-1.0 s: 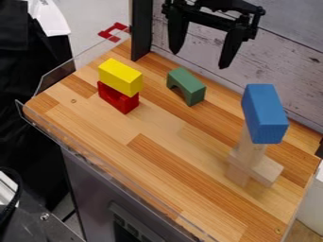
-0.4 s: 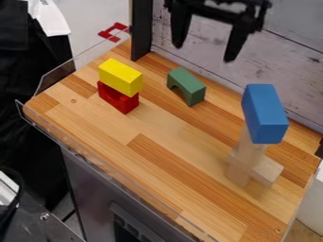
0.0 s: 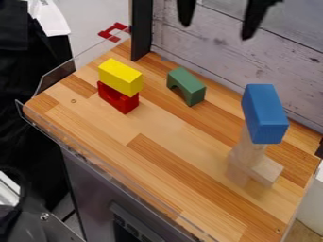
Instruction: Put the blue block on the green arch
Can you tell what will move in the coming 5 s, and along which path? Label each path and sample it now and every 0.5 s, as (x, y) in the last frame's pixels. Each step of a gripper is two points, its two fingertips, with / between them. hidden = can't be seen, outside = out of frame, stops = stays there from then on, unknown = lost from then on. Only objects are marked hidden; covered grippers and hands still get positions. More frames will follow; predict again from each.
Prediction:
blue rectangular block: (264, 114) (264, 114) (264, 114) (264, 114) (264, 114) (264, 114) (268, 115) (255, 48) (210, 33) (200, 65) (196, 71)
black robot gripper: (186, 26)/(245, 39) (224, 54)/(286, 67) (241, 72)/(301, 82) (243, 81)/(302, 90) (243, 94)/(299, 104) (239, 115)/(290, 123) (248, 126)/(288, 131) (236, 61)/(275, 60) (196, 44)/(227, 39) (193, 76)/(218, 69) (192, 81)/(215, 72)

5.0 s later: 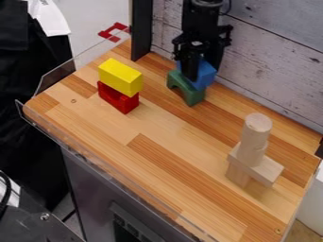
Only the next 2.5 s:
black robot gripper: (192, 81)/(215, 72) (188, 76)/(210, 67) (185, 76)/(211, 66) (180, 72)/(212, 62) (165, 46)/(204, 40) (154, 52)/(210, 61)

